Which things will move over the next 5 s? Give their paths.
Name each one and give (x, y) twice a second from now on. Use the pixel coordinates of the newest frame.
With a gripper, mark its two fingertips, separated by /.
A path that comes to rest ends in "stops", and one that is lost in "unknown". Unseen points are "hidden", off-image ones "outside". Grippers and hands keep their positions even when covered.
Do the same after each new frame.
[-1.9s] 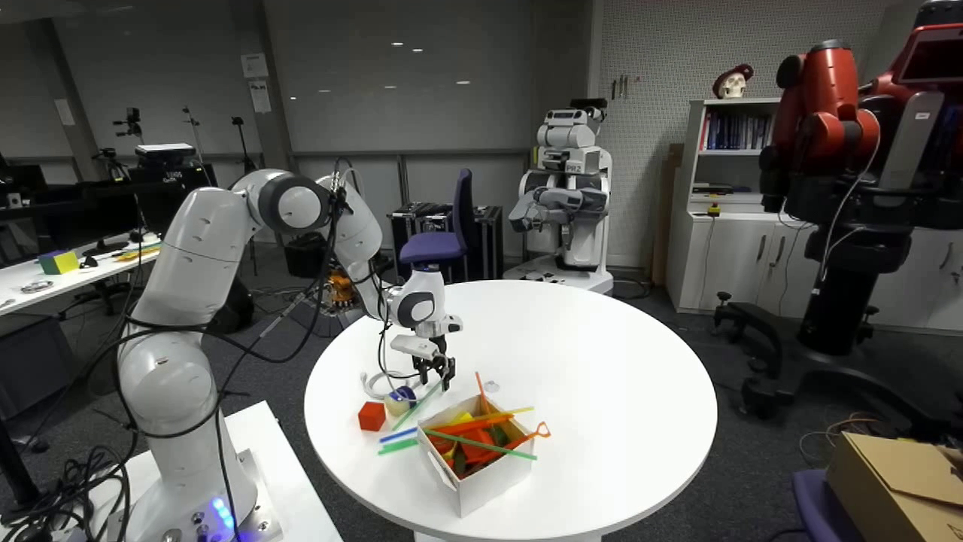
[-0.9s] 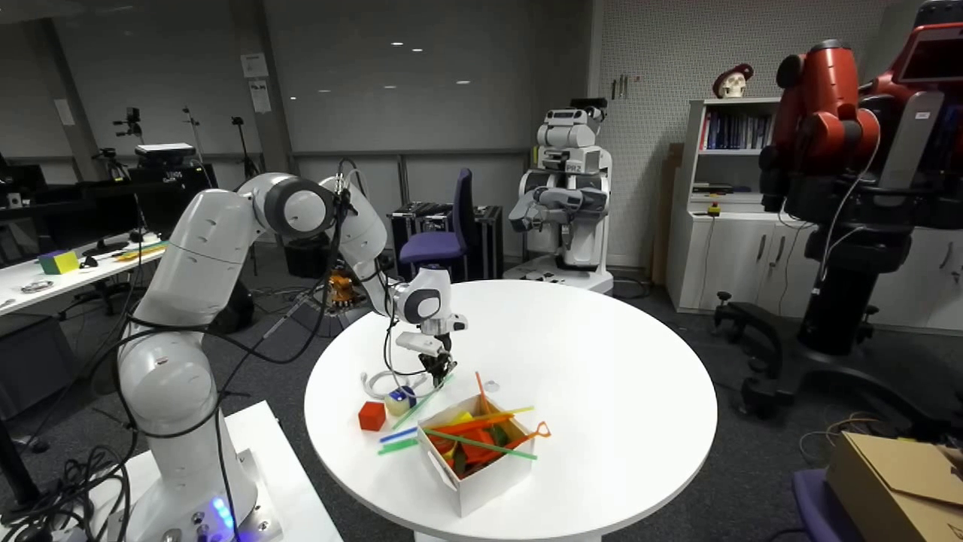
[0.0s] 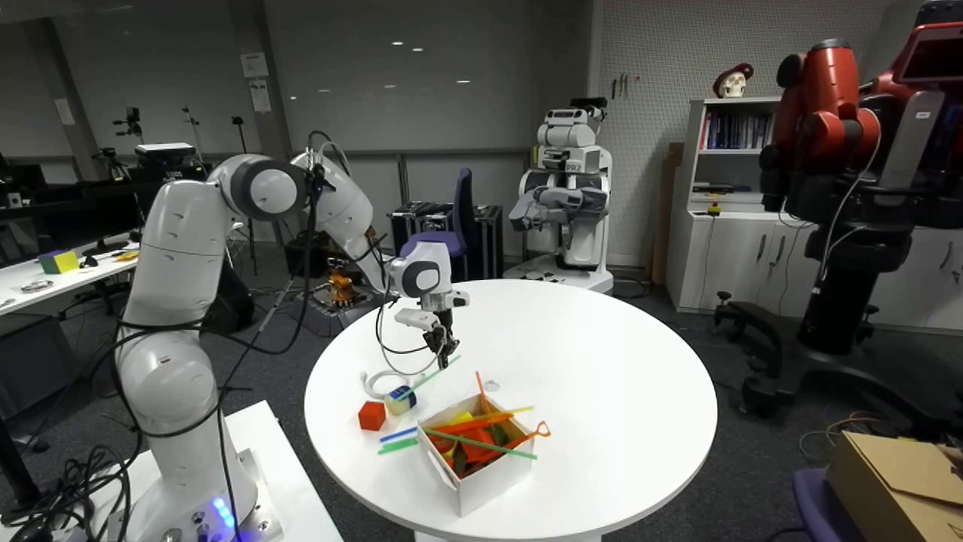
green straw: (424, 382) (413, 354) (436, 338) (485, 349) (519, 386) (520, 397) (509, 398) (499, 403) (495, 407) (494, 403) (480, 406)
gripper: (444, 369)/(444, 369) (437, 343)/(437, 343) (459, 327)/(459, 326) (507, 334)/(507, 334) (544, 376)/(544, 376) (543, 380)/(543, 380) (528, 383)/(528, 383) (520, 396)/(520, 395) (519, 396)/(519, 395) (517, 392)/(517, 392) (504, 396)/(504, 396)

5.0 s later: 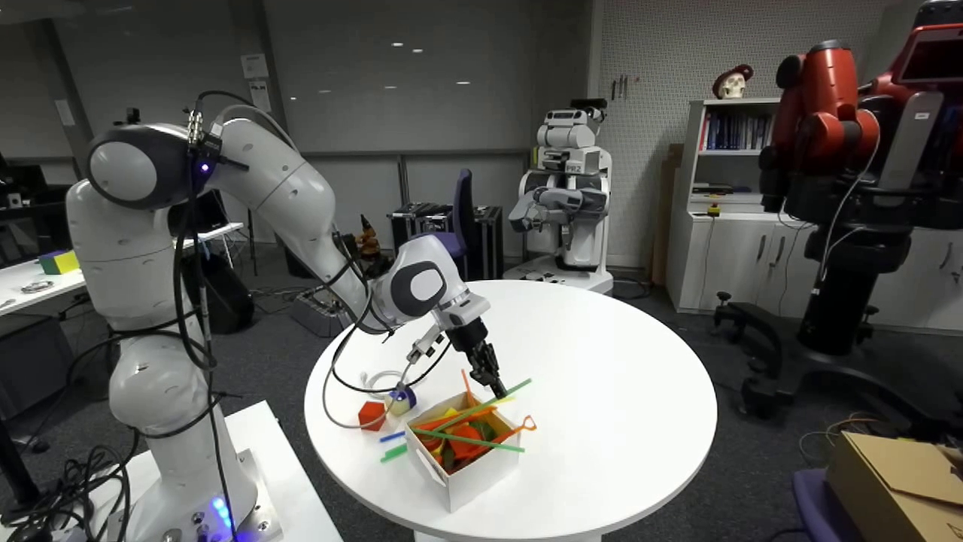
green straw: (480, 406) (472, 407) (463, 417) (468, 437) (468, 437) (468, 437) (468, 437) (468, 437) (472, 438) (485, 445) (499, 452)
white box of toys: (463, 452) (463, 452) (463, 452) (463, 452) (463, 452) (463, 452) (463, 452) (463, 452) (467, 453) (479, 460) (490, 467)
green straw: (468, 440) (467, 442) (465, 455) (465, 455) (465, 455) (465, 455) (465, 455) (465, 455) (470, 457) (487, 465) (505, 473)
gripper: (504, 396)/(504, 396) (496, 396)/(496, 396) (484, 407)/(484, 406) (480, 411)/(483, 400) (458, 410)/(459, 390) (426, 407)/(416, 393) (421, 402)/(400, 394) (423, 410)/(395, 400) (426, 418)/(396, 408) (440, 431)/(408, 428) (453, 428)/(421, 427)

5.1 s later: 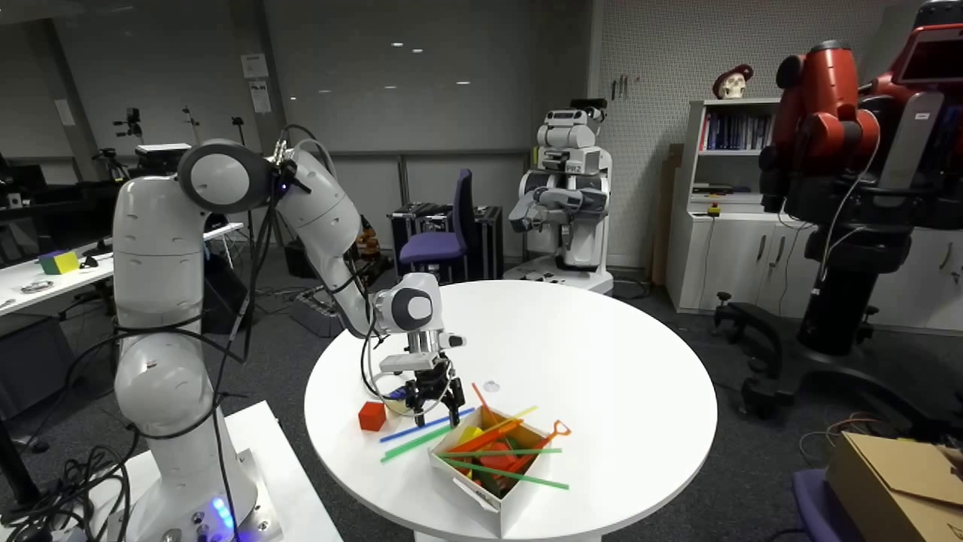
gripper: (455, 427)/(424, 427) (466, 424)/(435, 423) (433, 425)/(405, 418) (417, 415)/(400, 396) (438, 415)/(422, 396) (448, 425)/(431, 406) (453, 433)/(436, 414) (454, 437)/(439, 419) (454, 429)/(448, 423) (454, 425)/(452, 423) (454, 417)/(452, 414)

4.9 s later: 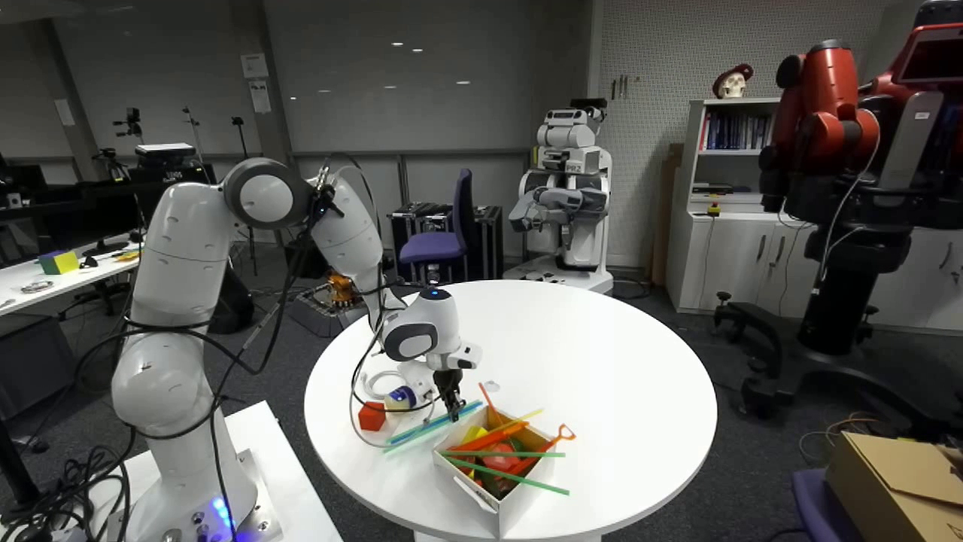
blue straw: (436, 422) (425, 400) (430, 381) (436, 361) (465, 358) (506, 376) (531, 398) (530, 411) (523, 420) (512, 425) (506, 429)
green straw: (433, 422) (423, 400) (428, 380) (434, 360) (462, 356) (502, 373) (525, 395) (525, 408) (518, 417) (508, 422) (502, 426)
green straw: (430, 429) (420, 408) (426, 388) (432, 369) (460, 365) (499, 383) (523, 406) (523, 418) (516, 426) (506, 431) (500, 435)
gripper: (455, 421)/(454, 418) (447, 400)/(445, 398) (433, 379)/(431, 377) (448, 353)/(447, 351) (488, 355)/(486, 353) (529, 377)/(529, 373) (552, 400)/(551, 396) (550, 414)/(550, 410) (545, 424)/(545, 420) (535, 426)/(535, 422) (528, 431)/(528, 428)

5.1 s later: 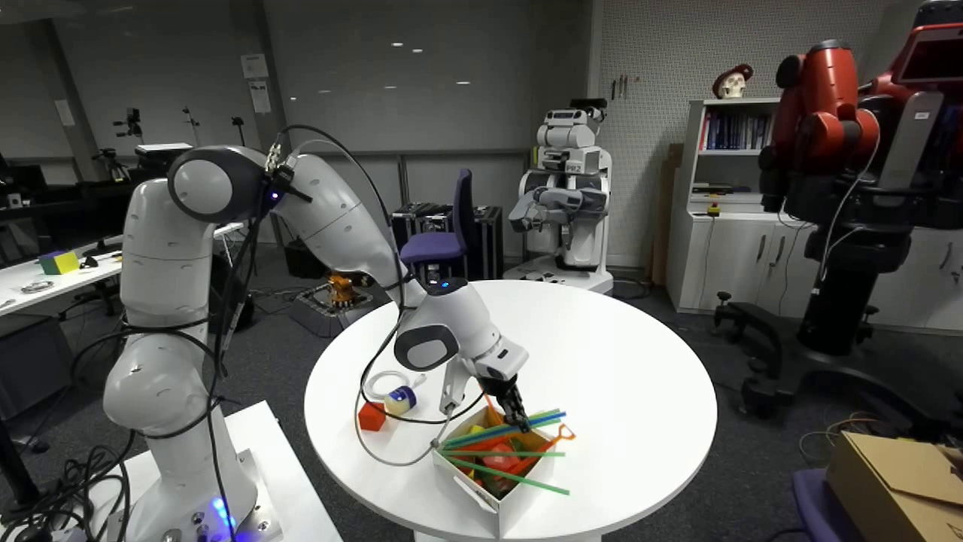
gripper: (528, 432)/(528, 428) (527, 439)/(525, 419) (510, 429)/(507, 398) (475, 399)/(465, 374) (431, 387)/(412, 373) (412, 379)/(392, 368) (411, 391)/(393, 378) (410, 400)/(394, 385) (410, 403)/(396, 388) (412, 404)/(400, 391) (415, 402)/(404, 391)

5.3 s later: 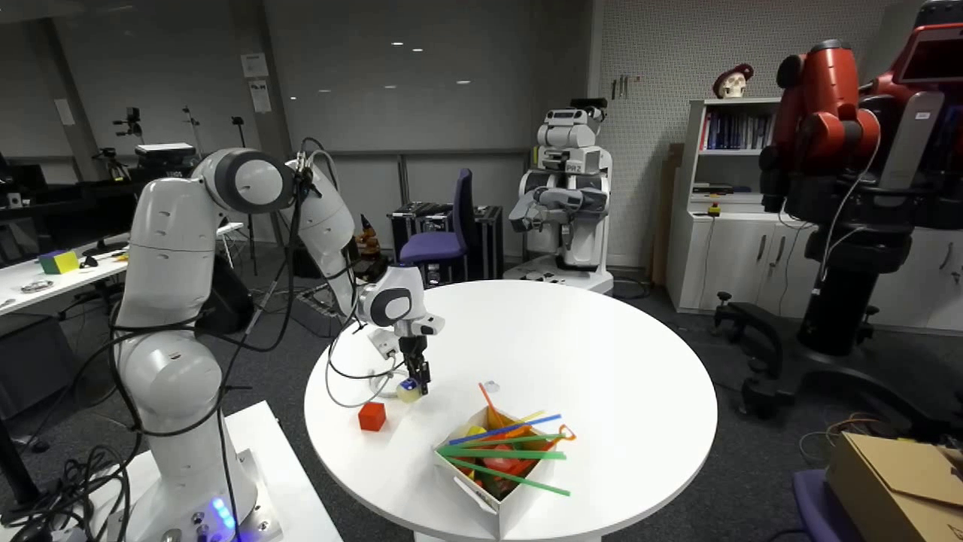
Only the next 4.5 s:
blue and yellow tape dispenser: (411, 388) (437, 362) (468, 367) (494, 382) (502, 409) (498, 420) stops
gripper: (424, 394)/(415, 383) (451, 365)/(444, 351) (487, 355)/(484, 335) (506, 392)/(507, 366) (513, 429)/(515, 402) (507, 434)/(507, 407) (506, 429)/(506, 398) (479, 412)/(476, 383) (448, 371)/(440, 347) (443, 341)/(446, 316)

